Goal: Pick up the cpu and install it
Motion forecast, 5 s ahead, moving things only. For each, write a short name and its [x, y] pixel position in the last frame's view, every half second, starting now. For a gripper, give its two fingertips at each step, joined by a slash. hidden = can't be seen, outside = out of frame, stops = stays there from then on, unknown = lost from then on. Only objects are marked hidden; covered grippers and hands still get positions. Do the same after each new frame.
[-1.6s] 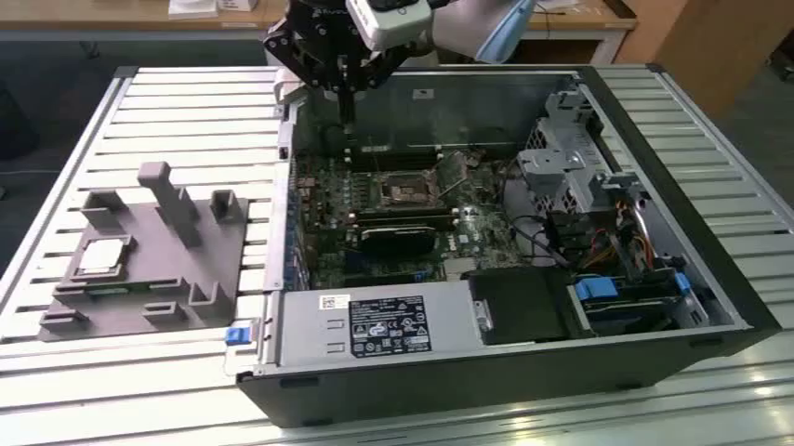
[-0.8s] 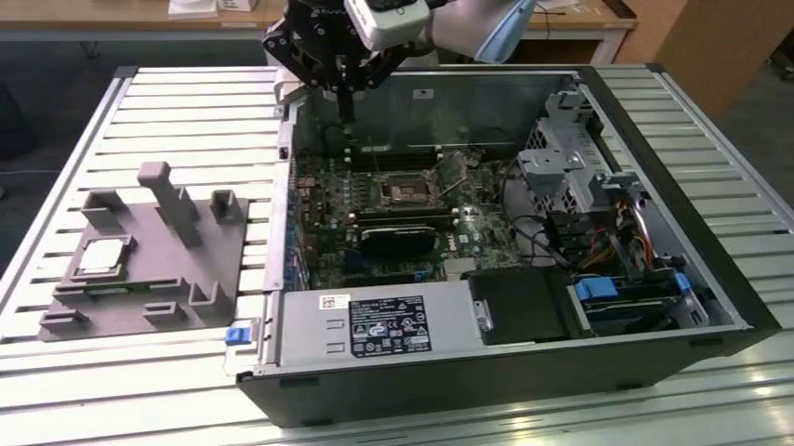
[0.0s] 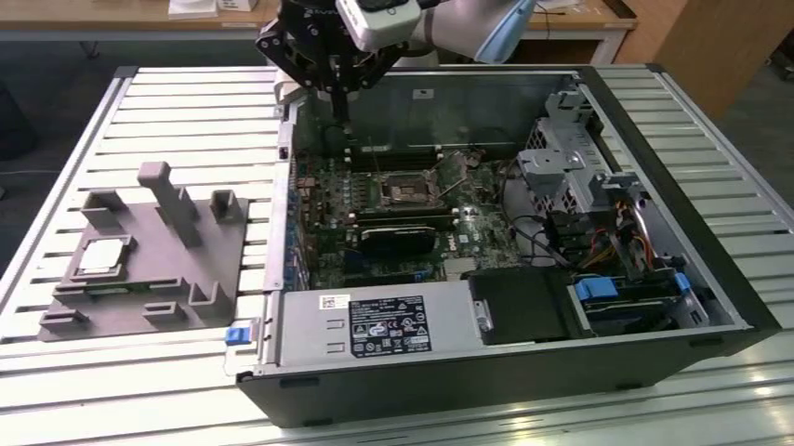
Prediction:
gripper: [344, 154]/[344, 154] [341, 155]/[341, 155] [338, 155]/[337, 155] [335, 156]/[334, 156] [332, 156]/[332, 156] [329, 157]/[329, 157] [327, 157]/[326, 157] [324, 157]/[324, 157] [321, 158]/[321, 158] stops

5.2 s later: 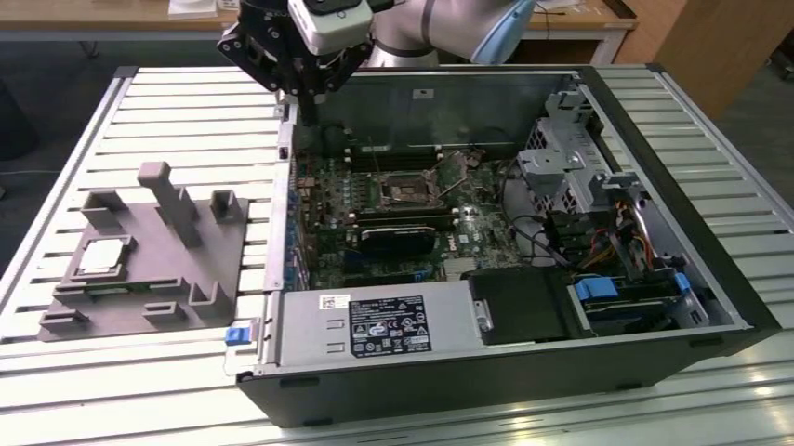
gripper: [315, 159]/[315, 159] [312, 159]/[312, 159] [310, 159]/[309, 160] [308, 160]/[307, 160] [305, 160]/[305, 160] [303, 161]/[302, 161] [300, 161]/[300, 161] [298, 161]/[297, 161] [296, 162]/[295, 162] stops

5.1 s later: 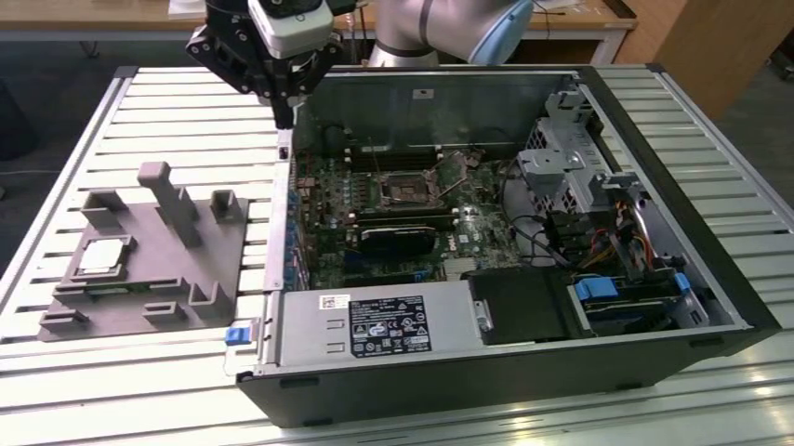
gripper: [291, 162]/[290, 163] [288, 163]/[288, 163] [286, 163]/[286, 163] [284, 164]/[283, 164] [281, 164]/[280, 164] [278, 165]/[278, 165] [276, 165]/[275, 165] [274, 166]/[273, 166] [271, 166]/[270, 167] [267, 167]/[266, 167] [264, 168]/[263, 168]

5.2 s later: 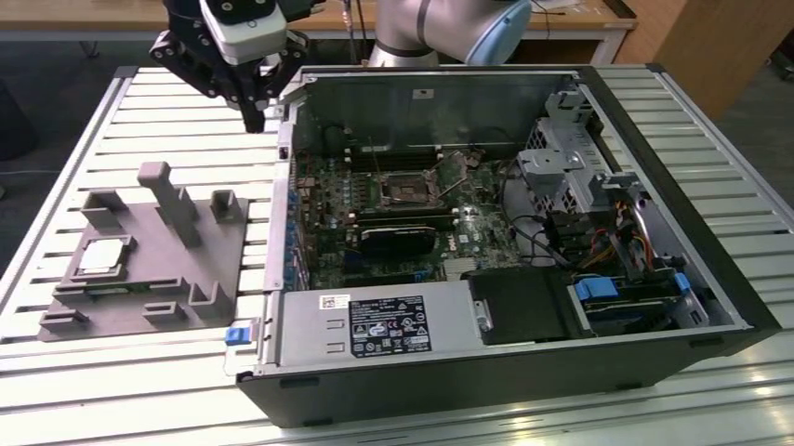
gripper: [263, 168]/[262, 168] [259, 168]/[259, 168] [256, 169]/[255, 169] [249, 170]/[249, 170] [241, 171]/[240, 171] [232, 171]/[231, 172] [226, 172]/[226, 172] [222, 173]/[221, 173] [217, 173]/[216, 173] [212, 174]/[211, 174] [206, 174]/[206, 174]

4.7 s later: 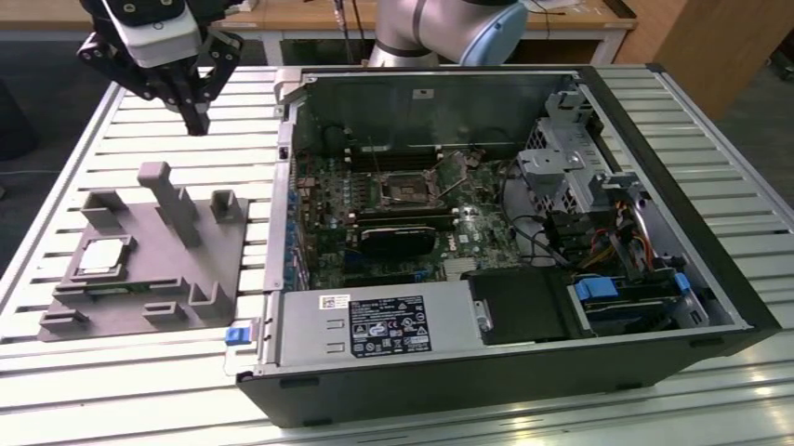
gripper: [209, 174]/[209, 174] [205, 174]/[204, 174] [201, 175]/[200, 175] [198, 175]/[198, 175] [194, 176]/[193, 176] [188, 176]/[188, 176] [182, 177]/[182, 177] [176, 178]/[175, 178] [167, 179]/[167, 179] [159, 180]/[159, 180] [152, 181]/[151, 181]

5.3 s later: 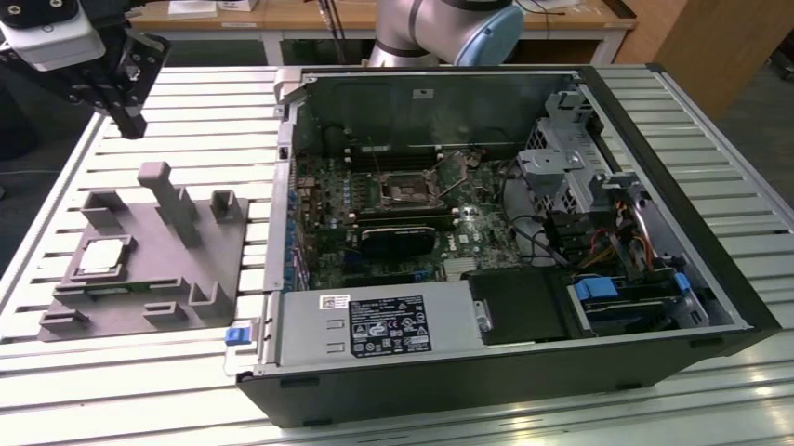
gripper: [148, 181]/[148, 181] [143, 182]/[142, 182] [139, 182]/[138, 182] [134, 183]/[134, 183] [130, 184]/[129, 184] [126, 184]/[126, 184] [123, 185]/[122, 185] [119, 185]/[118, 185] [115, 186]/[115, 186] [111, 186]/[110, 186] [106, 187]/[105, 187]

